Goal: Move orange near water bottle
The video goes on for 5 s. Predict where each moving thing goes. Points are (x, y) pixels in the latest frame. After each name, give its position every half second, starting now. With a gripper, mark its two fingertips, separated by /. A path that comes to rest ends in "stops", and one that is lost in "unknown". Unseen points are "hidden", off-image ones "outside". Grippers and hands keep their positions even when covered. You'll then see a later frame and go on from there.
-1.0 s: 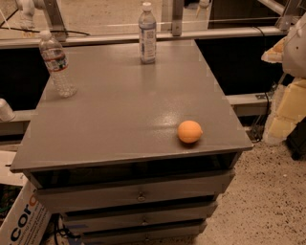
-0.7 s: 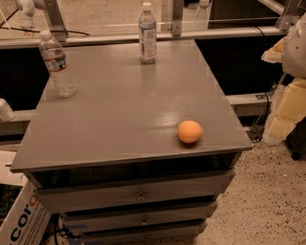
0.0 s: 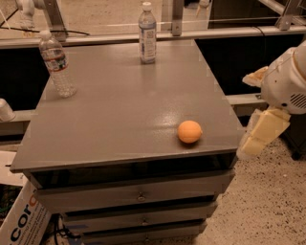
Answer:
orange: (190, 132) (190, 132) (190, 132) (190, 132) (189, 132) (189, 128) (189, 119) (187, 107) (183, 100) (163, 92) (141, 81)
robot gripper with yellow padded fingers: (242, 156)/(244, 80) (219, 155)/(225, 88) (199, 154)/(207, 93) (192, 150)/(198, 103) (185, 147)/(189, 113) (180, 141)/(183, 117) (179, 129)/(183, 110) (178, 117)/(181, 97) (173, 111)/(177, 91) (152, 100)/(158, 82) (130, 89)/(138, 73)

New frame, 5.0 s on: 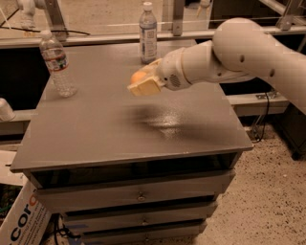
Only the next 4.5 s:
orange: (141, 81) (117, 79) (94, 78) (90, 81) (85, 84) (82, 87) (82, 87) (83, 86) (84, 84) (84, 82)
robot gripper with yellow padded fingers: (130, 89)/(138, 73) (107, 86)/(115, 71) (84, 84)/(93, 70) (79, 87)/(89, 73) (75, 90)/(85, 76) (72, 93)/(82, 78) (72, 94)/(84, 77) (71, 98)/(88, 75) (68, 105)/(97, 68) (74, 104)/(102, 67)

